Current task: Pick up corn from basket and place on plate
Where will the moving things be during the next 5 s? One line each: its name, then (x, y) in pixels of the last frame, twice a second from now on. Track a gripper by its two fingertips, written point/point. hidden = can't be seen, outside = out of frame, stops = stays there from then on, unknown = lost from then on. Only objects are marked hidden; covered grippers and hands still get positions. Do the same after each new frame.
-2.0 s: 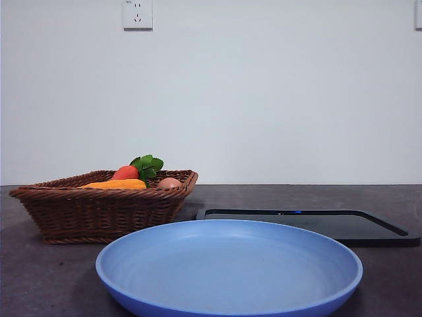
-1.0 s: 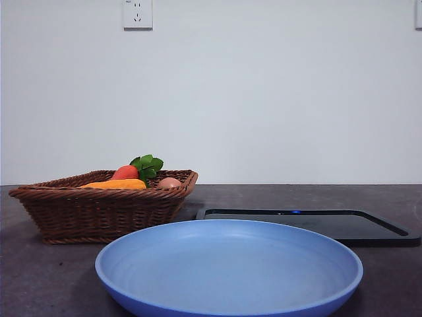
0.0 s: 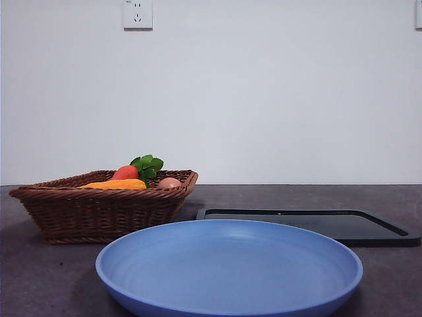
blue plate: (229, 271) (229, 271) (229, 271) (229, 271) (231, 271) (249, 228) (283, 129) (309, 48) (318, 26) (317, 37) (288, 111)
orange-yellow corn cob: (113, 190) (113, 190) (113, 190) (113, 190) (113, 190) (113, 190) (113, 190) (113, 190) (113, 190) (110, 189) (121, 77)
left gripper: outside outside outside outside outside outside (32, 103)/(71, 89) (67, 149)/(102, 147) (86, 188)/(117, 192) (85, 195)/(114, 197) (99, 81)/(134, 83)
right gripper: outside outside outside (345, 156)/(373, 179) (314, 235)/(335, 245) (327, 211)/(337, 216) (353, 118)/(362, 125) (381, 36)/(388, 44) (394, 14)/(402, 22) (392, 24)/(400, 31) (358, 96)/(365, 101)

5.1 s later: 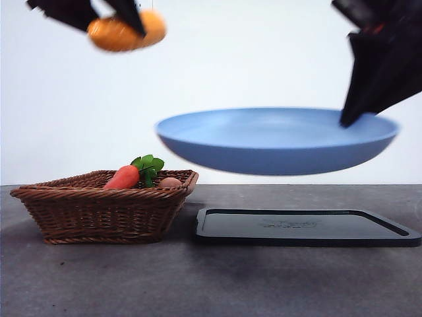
blue plate: (277, 140) (232, 134) (231, 140) (231, 130) (240, 127) (264, 144) (287, 181) (293, 211) (293, 213) stops
orange-yellow corn cob: (127, 31) (193, 106) (198, 119) (200, 107) (240, 107) (279, 131) (297, 173) (301, 205) (299, 205) stops
left gripper: (105, 34)/(143, 36) (169, 110)/(210, 115) (165, 125)/(221, 126) (158, 109)/(222, 110) (193, 77)/(232, 51) (201, 58)/(239, 27) (203, 50)/(242, 17) (204, 50)/(243, 17) (203, 50)/(242, 17) (202, 50)/(239, 20) (202, 45)/(211, 40)
right gripper: (344, 125)/(351, 129) (306, 127)/(312, 131) (305, 131)/(311, 134) (305, 126)/(311, 130) (315, 122)/(322, 127) (338, 134)/(344, 139) (353, 171)/(359, 176) (355, 209)/(361, 213) (364, 153)/(377, 163) (375, 83)/(398, 100) outside

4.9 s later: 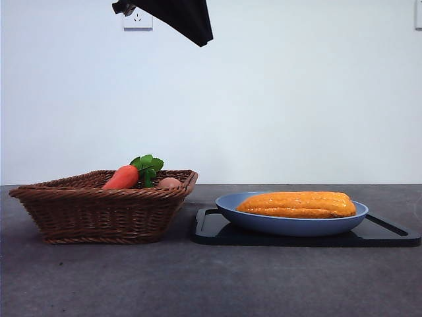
left gripper: (201, 46)/(210, 40) (207, 42)/(214, 38) (236, 19)/(242, 14) outside outside outside outside outside outside outside outside

